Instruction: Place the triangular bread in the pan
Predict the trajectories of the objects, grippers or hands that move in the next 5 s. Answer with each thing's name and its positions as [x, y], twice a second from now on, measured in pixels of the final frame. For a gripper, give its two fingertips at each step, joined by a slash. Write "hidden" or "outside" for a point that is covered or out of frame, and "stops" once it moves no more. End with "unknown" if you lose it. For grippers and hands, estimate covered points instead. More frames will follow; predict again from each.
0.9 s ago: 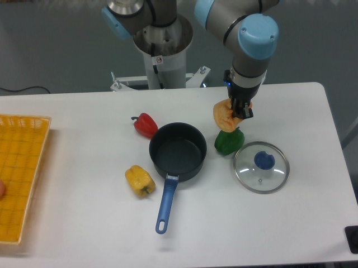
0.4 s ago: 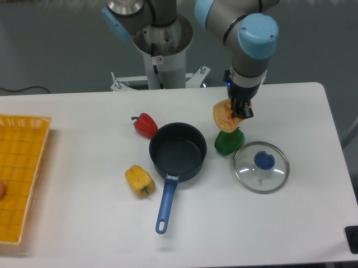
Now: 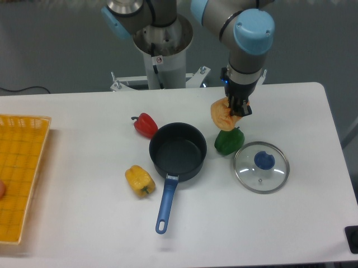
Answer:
triangular golden bread: [226, 113] [210, 116] [191, 131] [177, 142] [172, 144] [172, 146] [173, 148] [172, 149] [172, 151] [173, 153] [176, 155]
gripper: [235, 110]/[235, 110] [221, 112]/[221, 112] [201, 127]/[201, 127] [187, 138]/[187, 138] [182, 139]/[182, 139] [181, 140]/[181, 140] [185, 143]/[183, 141] [186, 147]/[178, 139] [186, 149]/[177, 139] [188, 151]/[179, 141] [189, 152]/[177, 139]

